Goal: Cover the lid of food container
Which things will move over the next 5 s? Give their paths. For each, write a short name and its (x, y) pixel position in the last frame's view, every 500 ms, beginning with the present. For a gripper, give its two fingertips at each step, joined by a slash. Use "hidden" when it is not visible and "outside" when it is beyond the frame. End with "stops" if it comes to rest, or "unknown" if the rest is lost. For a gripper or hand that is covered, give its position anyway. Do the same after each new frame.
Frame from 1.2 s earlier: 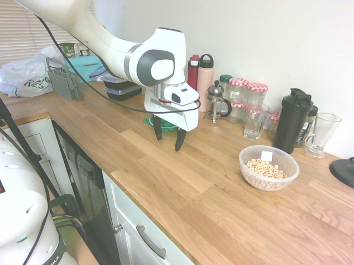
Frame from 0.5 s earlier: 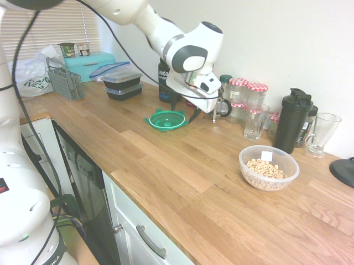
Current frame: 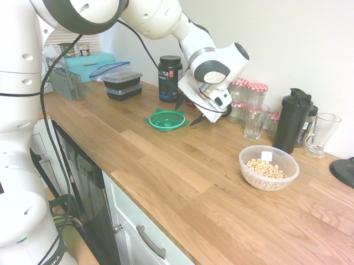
green lid with white handle: (166, 120) (166, 120) (166, 120) (165, 119) (164, 118) (164, 113) (165, 98) (180, 96) (235, 88) (272, 104) (296, 123)
gripper: (191, 123)/(178, 109) (186, 130)/(175, 115) (175, 128)/(166, 112) (174, 128)/(166, 114) (172, 125)/(169, 118) (173, 121)/(172, 121) (177, 97)/(177, 97) (192, 86)/(192, 86) (248, 67)/(248, 67) (288, 79)/(288, 79) (292, 101)/(292, 101)

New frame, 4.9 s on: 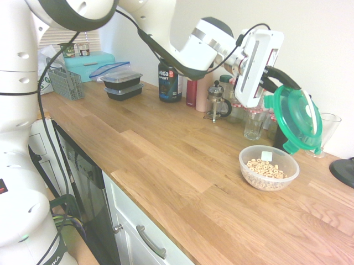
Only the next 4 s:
green lid with white handle: (297, 118) (294, 135) (288, 146) (284, 148) (278, 149) (271, 150) (266, 153) (263, 157) (263, 157)
clear plastic bowl of cereal: (269, 168) (269, 168) (269, 168) (268, 168) (266, 167) (264, 166) stops
gripper: (293, 92)/(293, 92) (289, 109)/(289, 109) (284, 121)/(284, 121) (282, 120)/(282, 121) (274, 122)/(274, 122) (273, 121)/(271, 125) (254, 123)/(245, 132) (232, 109)/(212, 114) (222, 115)/(201, 108)

